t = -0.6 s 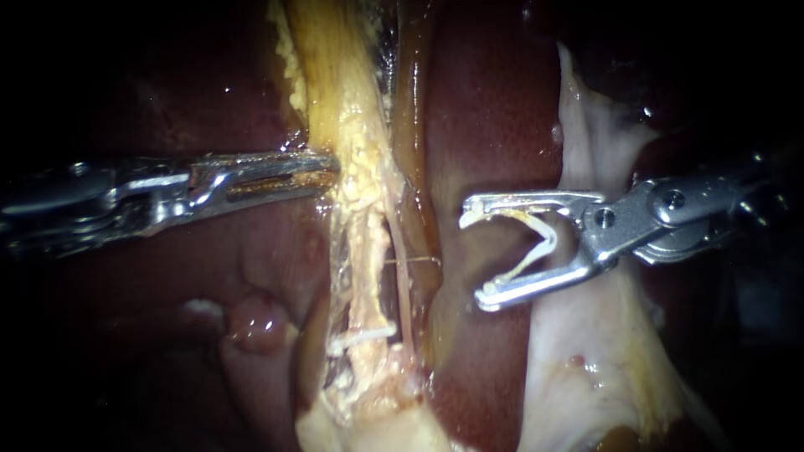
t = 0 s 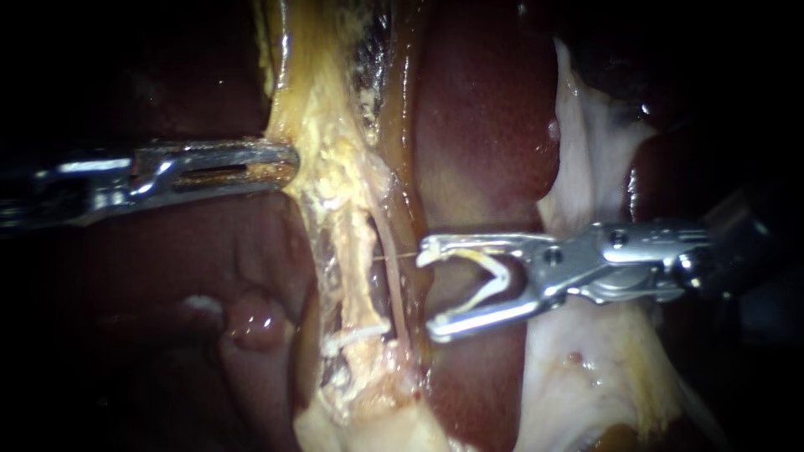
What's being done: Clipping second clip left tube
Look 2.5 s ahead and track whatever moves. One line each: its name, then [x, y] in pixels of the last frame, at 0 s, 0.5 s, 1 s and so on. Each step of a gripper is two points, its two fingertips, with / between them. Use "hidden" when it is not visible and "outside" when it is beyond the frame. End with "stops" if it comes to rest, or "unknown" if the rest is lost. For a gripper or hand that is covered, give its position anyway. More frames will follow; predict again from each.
white surgical clip: [472, 280] [408, 304] [377, 305] [353, 328] [341, 337] [332, 342]
yellow gallbladder with ducts: [339, 153] [327, 153] [320, 153] stops
left gripper: [298, 153]/[295, 172] [273, 151]/[270, 171] [268, 157]/[265, 177] stops
right gripper: [421, 242]/[430, 330] [366, 275]/[373, 348] [335, 277]/[340, 345] [311, 306]/[316, 374] [300, 321]/[304, 371] [292, 334]/[295, 362]

